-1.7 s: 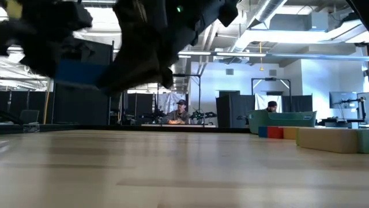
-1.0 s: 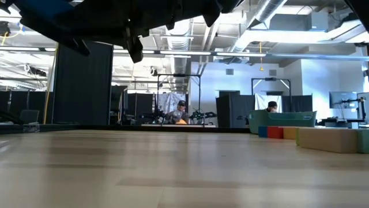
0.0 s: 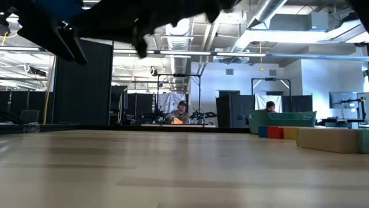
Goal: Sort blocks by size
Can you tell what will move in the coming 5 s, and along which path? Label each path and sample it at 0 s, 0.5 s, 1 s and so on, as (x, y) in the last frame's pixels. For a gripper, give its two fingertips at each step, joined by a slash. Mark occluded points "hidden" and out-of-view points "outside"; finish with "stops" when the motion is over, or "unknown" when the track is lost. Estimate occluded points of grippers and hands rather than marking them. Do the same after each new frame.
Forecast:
robot's left gripper: (85, 63)/(74, 61) (80, 67)/(69, 66) (81, 66)/(71, 65) (82, 65)/(72, 64) (82, 65)/(72, 64) (82, 66)/(72, 64) (82, 66)/(72, 64) (83, 65)/(73, 63) (95, 53)/(85, 50) (112, 34)/(104, 30) (118, 43)/(111, 42)
robot's right gripper: (74, 23)/(78, 31) outside outside outside outside outside outside (30, 51)/(43, 68) (122, 53)/(124, 66) (130, 67)/(133, 78) (171, 55)/(171, 59)

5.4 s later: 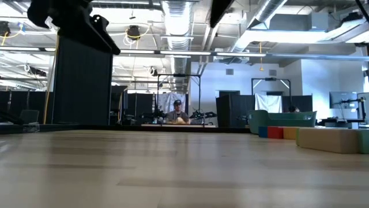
orange rectangular block: (291, 133) (291, 133) (291, 133) (291, 133) (291, 133) (291, 133) (291, 133) (290, 133) (289, 133) (284, 133) (278, 127)
robot's left gripper: (119, 52)/(111, 51) (136, 60)/(126, 60) (137, 68)/(125, 68) (141, 61)/(129, 59) (142, 65)/(131, 63) (147, 65)/(138, 63) (148, 65)/(138, 63) (148, 65)/(138, 64) (160, 86)/(152, 86) (167, 100)/(159, 101) (172, 94)/(164, 93)
robot's right gripper: (214, 26)/(213, 29) outside/(235, 2) outside outside (284, 59)/(289, 60) (295, 106)/(305, 106) (301, 124)/(313, 122) (275, 130)/(286, 129) (269, 120)/(277, 120) (278, 130)/(285, 129) (278, 130)/(283, 129)

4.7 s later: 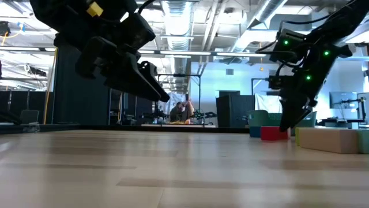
orange rectangular block: (280, 133) (277, 123) (274, 114) (294, 91) (347, 47) hidden hidden hidden hidden hidden hidden
red rectangular block: (274, 133) (271, 133) (268, 133) stops
robot's left gripper: (168, 100)/(160, 100) (171, 94)/(164, 93) (170, 93)/(161, 93) (170, 93)/(161, 93) (170, 93)/(161, 93) (171, 93)/(161, 93) (171, 93)/(161, 93) (170, 93)/(161, 93) (170, 94)/(160, 95) (167, 97)/(158, 98) (167, 98)/(157, 99)
robot's right gripper: (280, 132)/(285, 130) (278, 134)/(283, 133) (275, 130)/(279, 129) (278, 95)/(281, 97) (355, 38)/(345, 54) outside outside outside outside (276, 89)/(292, 99) (259, 126)/(278, 129)

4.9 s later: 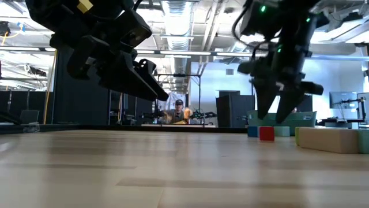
red rectangular block: (266, 133) (265, 133) (268, 133) (272, 133) (274, 133) (274, 133) (276, 116) (278, 87) hidden hidden hidden
robot's right gripper: (259, 120)/(277, 124) (256, 133)/(276, 134) (261, 133)/(279, 132) (264, 134)/(282, 133) (266, 137)/(283, 135) (265, 137)/(280, 135) (268, 137)/(278, 136) (268, 100)/(277, 99) outside outside outside

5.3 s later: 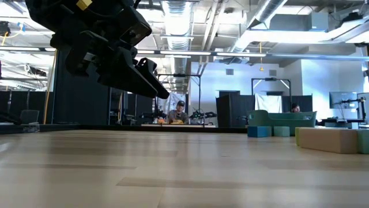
robot's left gripper: (167, 97)/(157, 96) (168, 96)/(157, 96) (168, 95)/(158, 95) (166, 98)/(156, 98) (165, 99)/(154, 99) (164, 101)/(152, 102) (164, 101)/(152, 103) (163, 102)/(152, 103) (164, 103)/(154, 104) (163, 104)/(153, 106) (163, 105)/(152, 107)
robot's right gripper: outside outside outside (328, 47)/(319, 45) (275, 79)/(268, 75) (275, 116)/(268, 111) (261, 120)/(254, 116) (264, 132)/(256, 127) (259, 123)/(249, 117) (257, 129)/(247, 123) (259, 140)/(249, 135)

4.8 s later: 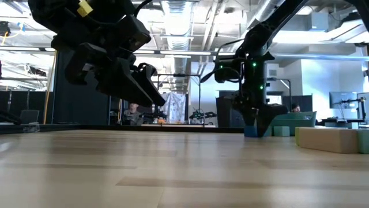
blue rectangular block: (254, 131) (255, 131) (276, 85) (296, 39) hidden hidden hidden hidden hidden hidden hidden
robot's left gripper: (163, 105)/(152, 106) (164, 103)/(153, 105) (164, 104)/(153, 105) (163, 104)/(153, 105) (166, 101)/(156, 102) (181, 77)/(172, 76) (186, 66)/(179, 65) (188, 68)/(181, 66) (186, 73)/(179, 71) (182, 81)/(174, 81) (181, 83)/(173, 83)
robot's right gripper: (260, 139)/(249, 133) (256, 136)/(249, 133) (261, 124)/(253, 120) (286, 59)/(272, 62) outside outside outside outside (362, 47)/(355, 47) (321, 104)/(326, 97) (313, 123)/(319, 116)

